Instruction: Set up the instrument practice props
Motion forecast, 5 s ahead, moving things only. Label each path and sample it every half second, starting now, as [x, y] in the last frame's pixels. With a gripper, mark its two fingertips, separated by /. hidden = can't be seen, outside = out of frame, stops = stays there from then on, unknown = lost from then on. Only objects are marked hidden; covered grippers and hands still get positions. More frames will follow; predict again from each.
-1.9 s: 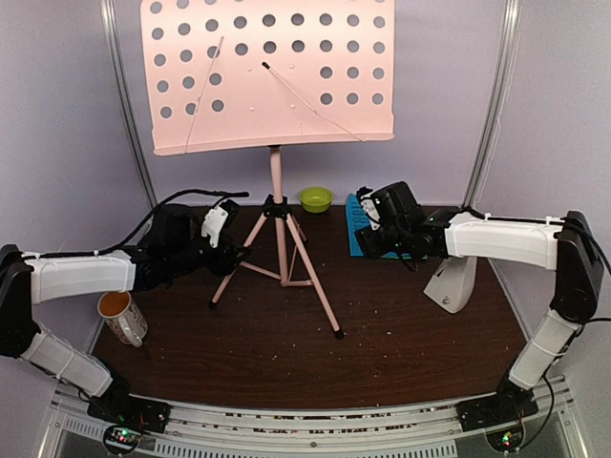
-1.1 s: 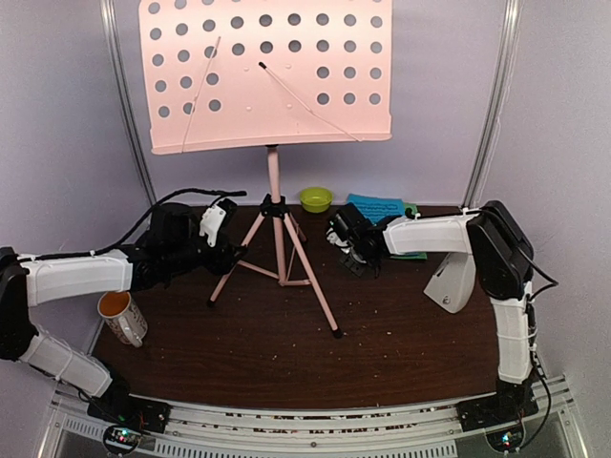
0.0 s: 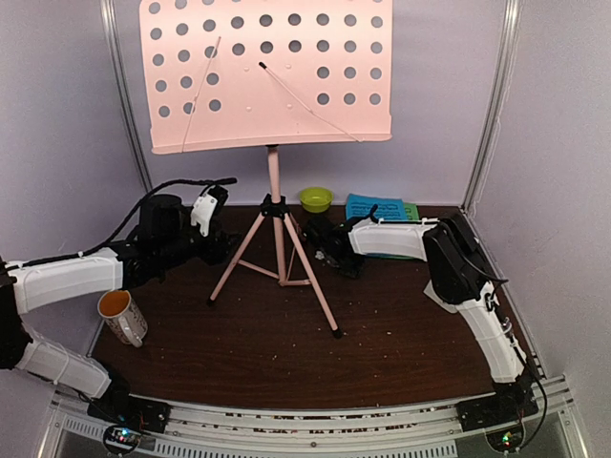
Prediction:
blue sheet music: [381, 228] [381, 228] [381, 228] [381, 228] [381, 228] [381, 229] [380, 238] [375, 260] [361, 282] stops
green sheet music: [389, 231] [389, 231] [389, 231] [389, 231] [389, 231] [389, 231] [387, 239] [381, 258] [367, 277] stops
robot's left gripper: [223, 225]/[240, 237] [220, 219]/[238, 231] [219, 217]/[237, 230] [219, 217]/[237, 230] [219, 217]/[237, 229] [215, 212]/[234, 224] [207, 206]/[226, 218] [205, 204]/[224, 216] [206, 205]/[225, 217] [209, 209]/[228, 221] [211, 208]/[230, 220]
robot's right gripper: [358, 265]/[363, 246] [361, 255]/[362, 245] [365, 246]/[365, 245] [364, 222]/[369, 218] [379, 241]/[381, 240] [385, 253]/[386, 252] [390, 260]/[390, 260] [394, 294]/[394, 294] [377, 315]/[382, 314] [388, 288]/[408, 291] [397, 291]/[419, 298]

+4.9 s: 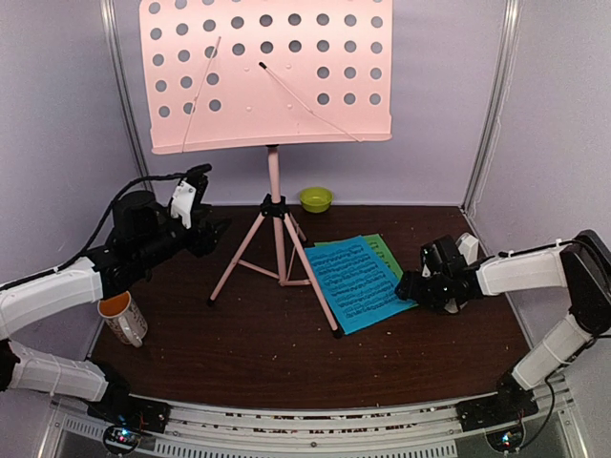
blue sheet music: [359, 283] [349, 280] [347, 280] [347, 280] [340, 282] [334, 284] [326, 285] [323, 285] stops
green sheet music: [366, 279] [356, 276] stops
robot's left gripper: [211, 209]/[230, 221] [211, 208]/[230, 220] [211, 208]/[230, 220] [211, 208]/[230, 220] [211, 208]/[230, 220] [211, 208]/[229, 220] [210, 209]/[229, 221] [201, 227]/[218, 237] [226, 291]/[239, 289] [257, 325]/[267, 315] [271, 331]/[278, 317]
robot's right gripper: [397, 290]/[419, 297] [391, 288]/[408, 295] [388, 289]/[397, 293] [388, 290]/[402, 297] [377, 291]/[385, 298] [377, 298]/[384, 305] [365, 304]/[368, 310] [361, 301]/[365, 308] stops

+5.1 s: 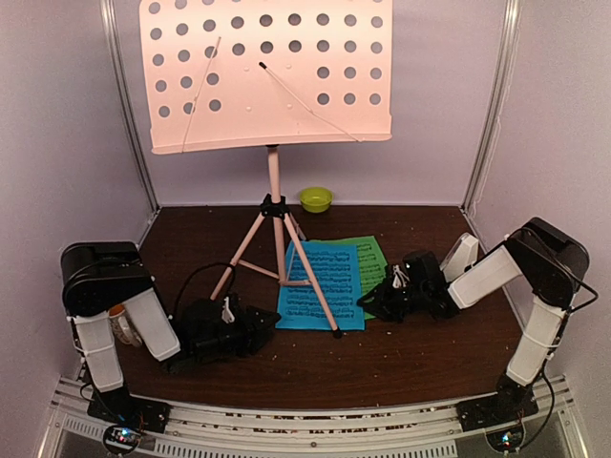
blue sheet music: [321, 285] [319, 286] [307, 289] [287, 293] [265, 305] [233, 321] [232, 331] [251, 354] [260, 380] [257, 379] [258, 361]
robot's left gripper: [273, 331]/[279, 316] [284, 323]/[288, 309] [282, 309]/[282, 308] [253, 308]/[253, 308] [226, 299]/[226, 299] [196, 296]/[196, 296] [196, 315]/[196, 315] [201, 338]/[201, 338] [204, 352]/[204, 352] [201, 352]/[201, 352] [212, 330]/[188, 355]
robot's right gripper: [358, 303]/[363, 308] [356, 305]/[360, 310] [355, 305]/[360, 311] [359, 291]/[372, 301] [366, 276]/[384, 284] [361, 270]/[383, 272] [331, 281]/[349, 257] [304, 308]/[312, 257] [281, 350]/[280, 297] [278, 346]/[277, 318] [278, 330]/[278, 329]

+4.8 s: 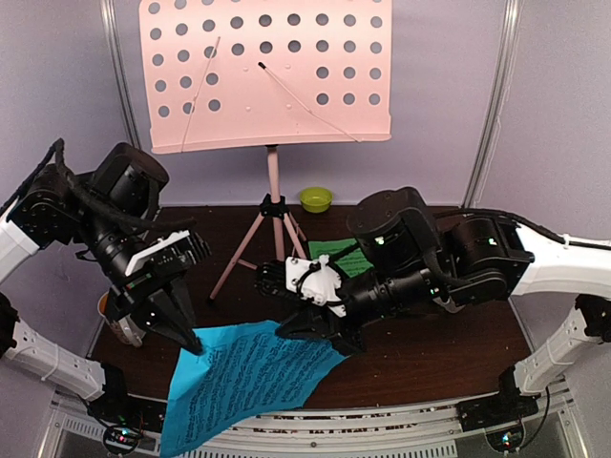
blue sheet music: [249, 377] [276, 329] [294, 276] [295, 270] [275, 244] [277, 237] [281, 227] [296, 197] [322, 155] [321, 113] [310, 89]
robot's left gripper: [202, 350]/[199, 352] [169, 228]/[165, 290] [174, 229]/[190, 274] [229, 216]/[244, 270] [215, 189]/[217, 203] [225, 197]/[225, 197] [245, 203]/[245, 203] [236, 175]/[239, 197] [179, 118]/[193, 131] [170, 81]/[187, 86] [194, 72]/[210, 76]
robot's right gripper: [278, 333]/[278, 332] [300, 300]/[300, 300] [346, 232]/[346, 232] [360, 214]/[360, 214] [350, 241]/[350, 241] [353, 240]/[349, 227] [328, 216]/[336, 191] [337, 190]/[338, 190] [366, 133]/[366, 133] [361, 88]/[361, 88] [346, 48]/[346, 49]

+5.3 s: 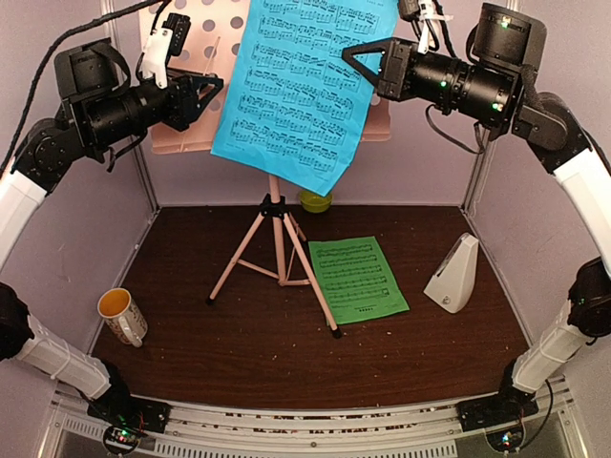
blue sheet music: [304, 76] [305, 76] [307, 75] [301, 67] [292, 56] [274, 50] [252, 49] [239, 54] [231, 59] [223, 63] [224, 59]
robot's left gripper: [211, 80]/[223, 84] [212, 78]/[219, 81] [218, 81]/[221, 82] [213, 81]/[213, 81] [219, 73]/[220, 73] [228, 75]/[228, 75] stops
robot's right gripper: [347, 53]/[347, 53] [349, 58]/[349, 58] [353, 54]/[353, 54] [358, 46]/[358, 46] [349, 23]/[349, 23] [315, 20]/[316, 20] [290, 18]/[291, 18] [278, 23]/[278, 23] [277, 13]/[280, 10] [258, 29]/[258, 29] [263, 18]/[263, 18]

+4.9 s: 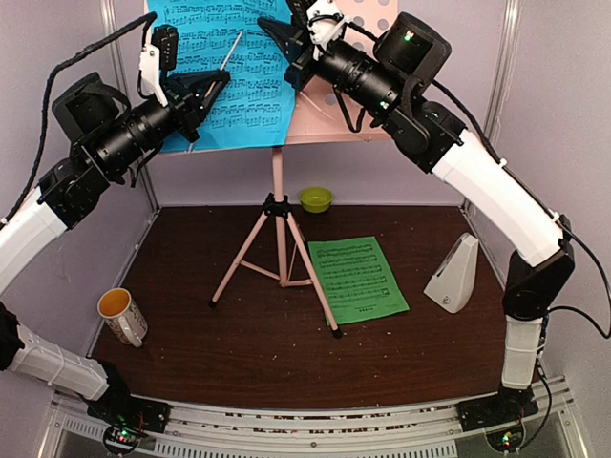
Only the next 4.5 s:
blue sheet music: [223, 59] [224, 59] [224, 59] [221, 61] [214, 63] stops
robot's left gripper: [229, 76]/[229, 76] [228, 75]/[229, 76] [229, 75]/[229, 76] [230, 76]/[230, 76] [228, 74]/[233, 77] [217, 69]/[231, 77] [202, 61]/[227, 75] [176, 44]/[206, 52] [178, 10]/[213, 12] [162, 6]/[196, 9]
robot's right gripper: [261, 21]/[262, 20] [259, 22]/[260, 20] [256, 25]/[258, 23] [254, 26]/[256, 24] [250, 30]/[258, 23] [247, 34]/[271, 14] [248, 33]/[289, 2] [269, 34]/[316, 3] [311, 67]/[357, 40] [334, 74]/[381, 52]

